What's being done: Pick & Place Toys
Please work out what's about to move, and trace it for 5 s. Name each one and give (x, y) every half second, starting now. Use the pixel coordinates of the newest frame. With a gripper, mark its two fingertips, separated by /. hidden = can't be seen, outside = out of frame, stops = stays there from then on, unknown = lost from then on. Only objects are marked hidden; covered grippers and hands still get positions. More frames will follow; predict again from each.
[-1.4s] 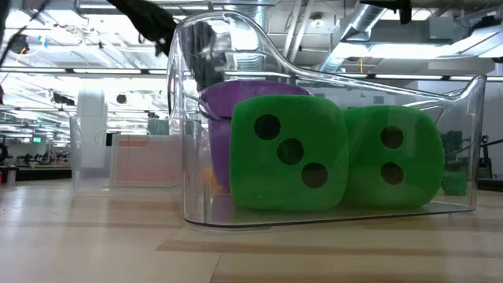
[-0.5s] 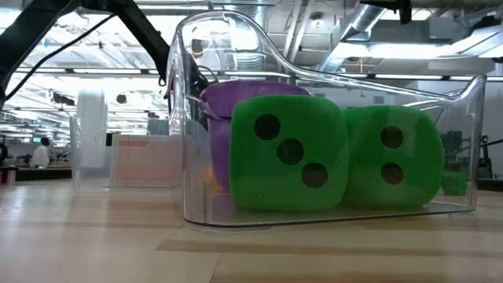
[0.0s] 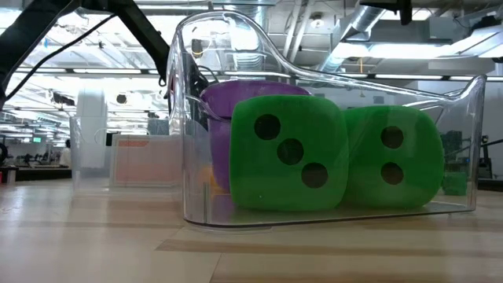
small orange toy block: hidden hidden (251, 54) (254, 49) (260, 40) (265, 33) (264, 33) (271, 38) (307, 68) (342, 91) (347, 103)
robot's left gripper: (206, 173)/(209, 174) (208, 154)/(211, 154) (240, 70)/(241, 69) (255, 45)/(257, 44) (258, 39)/(261, 38) (260, 36)/(263, 34) (260, 35)/(264, 33) (256, 40)/(264, 36) (225, 37)/(233, 35) (216, 37)/(224, 35) (212, 45)/(221, 41)
robot's right gripper: outside/(359, 3) outside/(360, 10) (331, 4)/(335, 24) (289, 2)/(291, 18) (270, 18)/(270, 31) (269, 23)/(270, 36) (266, 27)/(267, 34) (270, 32)/(272, 39) (310, 67)/(311, 74) (360, 82)/(358, 91) (347, 103)/(342, 109)

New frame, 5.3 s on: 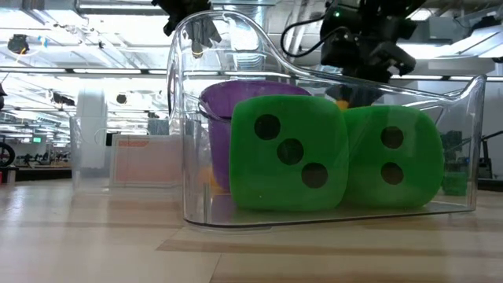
robot's left gripper: (212, 47)/(220, 42) (212, 47)/(220, 42) (212, 47)/(220, 42) (212, 47)/(220, 42) (212, 47)/(220, 42) (212, 47)/(220, 42) (210, 48)/(218, 45) (210, 81)/(216, 75) (194, 138)/(183, 135) (189, 168)/(171, 167) (188, 171)/(169, 172)
robot's right gripper: (348, 118)/(339, 122) (344, 132)/(334, 135) (346, 130)/(335, 134) (352, 132)/(340, 136) (353, 130)/(340, 136) (345, 121)/(336, 131) (316, 86)/(316, 100) (322, 19)/(322, 42) (327, 7)/(327, 32) stops

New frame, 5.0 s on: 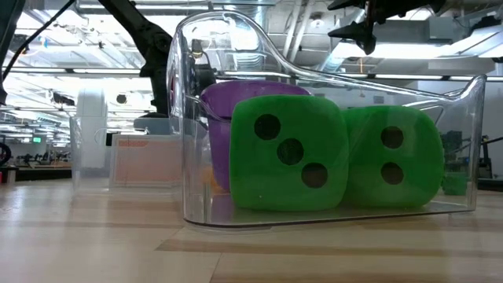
large orange toy block: hidden hidden hidden hidden hidden hidden hidden hidden (201, 116) (217, 73) (229, 23)
clear rectangular bin: (134, 156) (134, 156) (132, 155) (129, 155) (126, 155) (123, 155) stops
red playing card box: (147, 160) (147, 160) (146, 160) (144, 160) (141, 160) (138, 160) stops
robot's left gripper: (188, 171)/(169, 172) (188, 163)/(168, 163) (192, 172)/(170, 173) (192, 173)/(170, 174) (189, 173)/(172, 174) (180, 182)/(165, 182) (180, 179)/(168, 180) (184, 156)/(175, 158) (189, 127)/(188, 126) (224, 85)/(224, 69) (245, 27)/outside
robot's right gripper: (328, 10)/(328, 34) (328, 11)/(328, 35) (328, 11)/(328, 35) (328, 12)/(329, 36) (328, 13)/(328, 37) (326, 16)/(326, 40) (326, 16)/(326, 40) (325, 16)/(326, 39) (324, 13)/(324, 37) outside/(316, 12) outside

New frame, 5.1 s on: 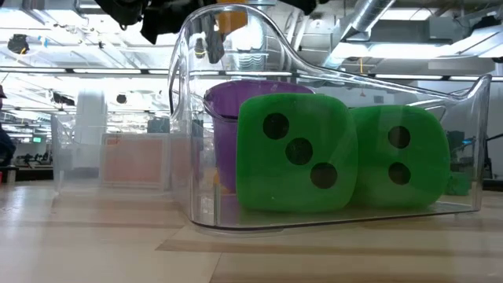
large orange toy block: (231, 13) (228, 7) (225, 2) (224, 1) (223, 1) (236, 2) (282, 21) (324, 55) (345, 89) hidden hidden
robot's left gripper: (244, 23)/outside (242, 10)/outside (238, 6)/outside outside outside (242, 9)/outside (235, 29)/outside (233, 43)/(231, 18) (233, 43)/(235, 20) stops
robot's right gripper: outside outside outside outside outside outside (281, 6)/(276, 17) (348, 31)/(344, 43) (348, 79)/(353, 89) (333, 115)/(340, 124) (329, 123)/(336, 132)

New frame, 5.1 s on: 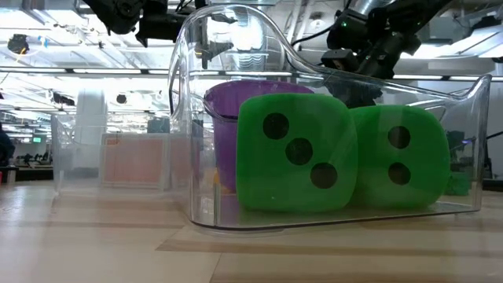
robot's left gripper: (234, 45)/(237, 22) (234, 45)/(237, 21) (236, 43)/(238, 19) (235, 43)/(238, 20) (236, 43)/(238, 20) (235, 35)/(239, 13) (227, 25)/(238, 12) (238, 76)/(251, 68) (222, 126)/(224, 115) (212, 153)/(207, 144) (215, 177)/(210, 175)
robot's right gripper: (329, 123)/(336, 132) (327, 120)/(333, 130) (325, 117)/(332, 128) (323, 114)/(333, 130) (323, 112)/(332, 128) (326, 70)/(335, 86) (344, 52)/(351, 67) (343, 51)/(351, 67) (343, 50)/(350, 67) (342, 51)/(349, 68) (341, 47)/(347, 64)

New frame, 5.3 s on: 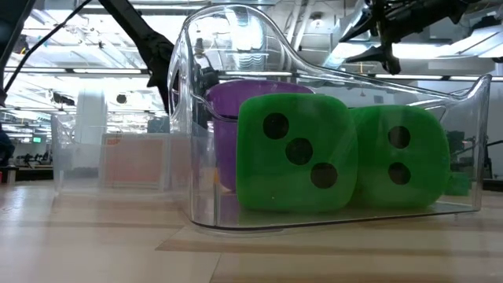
flat orange toy block: (222, 177) hidden hidden hidden hidden hidden hidden (269, 36) (317, 38) (337, 69) (353, 94)
robot's left gripper: (200, 169)/(199, 170) (185, 161)/(183, 162) (195, 155)/(184, 155) (196, 176)/(183, 177) (192, 180)/(183, 182) (194, 157)/(190, 161) (223, 89)/(226, 86) (270, 33)/(277, 20) (334, 28)/(349, 9) (370, 50)/(391, 33) (354, 103)/(374, 95)
robot's right gripper: (339, 43)/(345, 61) (337, 39)/(342, 57) (337, 39)/(342, 57) (337, 40)/(342, 58) (337, 40)/(342, 57) (337, 40)/(342, 57) (337, 39)/(342, 57) (345, 23)/(347, 42) outside/(368, 8) outside outside

